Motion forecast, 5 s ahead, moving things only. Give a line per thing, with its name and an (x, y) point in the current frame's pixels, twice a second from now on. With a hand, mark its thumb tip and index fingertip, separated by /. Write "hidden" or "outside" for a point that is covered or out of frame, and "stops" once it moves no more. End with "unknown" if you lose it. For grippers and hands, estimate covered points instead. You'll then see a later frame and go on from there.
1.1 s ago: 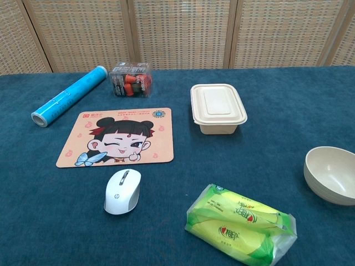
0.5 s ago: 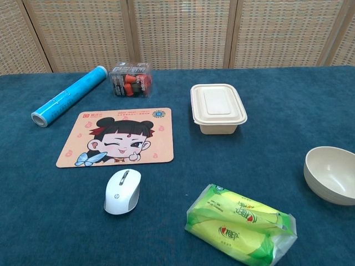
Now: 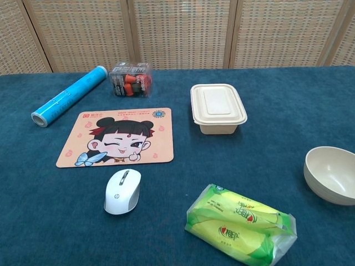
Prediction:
white computer mouse: (123, 192) (123, 192) (123, 192) (123, 192) (123, 192) (123, 192) (123, 192) (123, 192) (120, 193) (116, 187) (112, 169)
five-fingered robot hand: outside (11, 159)/(47, 94) (38, 171)/(96, 116) (62, 183)/(121, 139) (77, 190)/(134, 153) (91, 193)/(145, 161) (97, 198)/(149, 170) (99, 202)/(148, 177) (99, 205)/(142, 182) (98, 199)/(134, 179) (95, 180)/(128, 161)

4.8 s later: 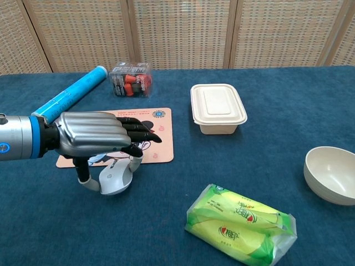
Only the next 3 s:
white computer mouse: (116, 176) (106, 158) (105, 134) (98, 118) (96, 114) (106, 122) (110, 128)
five-fingered robot hand: (98, 188)/(132, 170) (90, 168)/(122, 149) (87, 138)/(114, 119) (81, 122)/(107, 105) (81, 118)/(104, 101) (92, 123)/(119, 101) (100, 126)/(137, 92)

